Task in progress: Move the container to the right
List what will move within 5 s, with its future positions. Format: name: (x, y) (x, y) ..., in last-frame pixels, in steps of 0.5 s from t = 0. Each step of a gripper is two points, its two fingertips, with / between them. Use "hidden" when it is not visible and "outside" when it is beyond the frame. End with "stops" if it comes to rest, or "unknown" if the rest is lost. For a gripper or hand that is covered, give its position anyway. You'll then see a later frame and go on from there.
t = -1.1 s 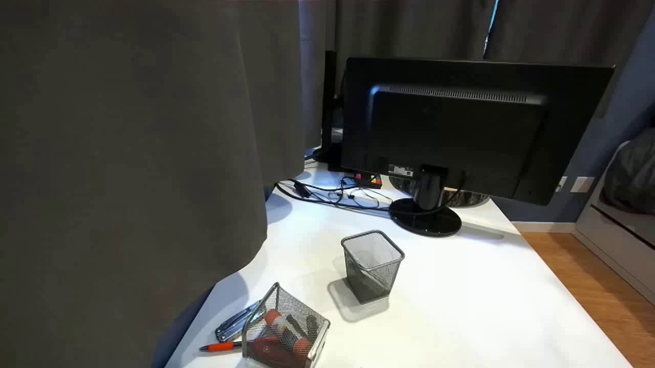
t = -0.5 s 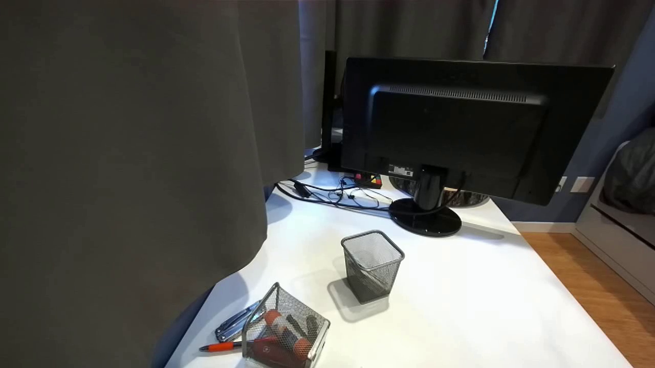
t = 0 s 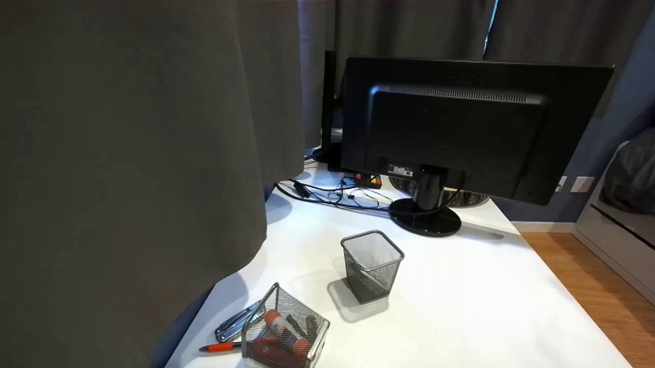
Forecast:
gray mesh pen holder: (372, 266) (372, 266) (372, 266) (372, 266) (372, 266) (373, 265) (378, 260) (382, 255) (413, 247) (472, 238) (496, 242)
gripper: outside (605, 171)/(558, 174) (605, 166)/(556, 167) (493, 197)/(450, 194) (431, 232)/(391, 234) (422, 235)/(385, 239) (401, 245)/(377, 249) (395, 259)/(390, 260) (426, 236)/(424, 236) (500, 241)/(498, 241) (512, 244)/(510, 243)

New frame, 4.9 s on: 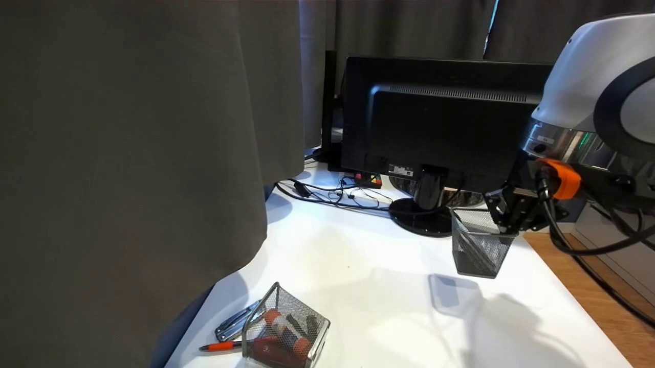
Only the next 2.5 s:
gray mesh pen holder: (482, 241) (533, 242) (534, 236) (535, 233) (539, 240) (540, 244)
gripper: (505, 242)/(503, 242) (560, 244)/(557, 243) (551, 243)/(549, 243) (558, 236)/(556, 235) (562, 245)/(560, 244) (573, 239)/(547, 234)

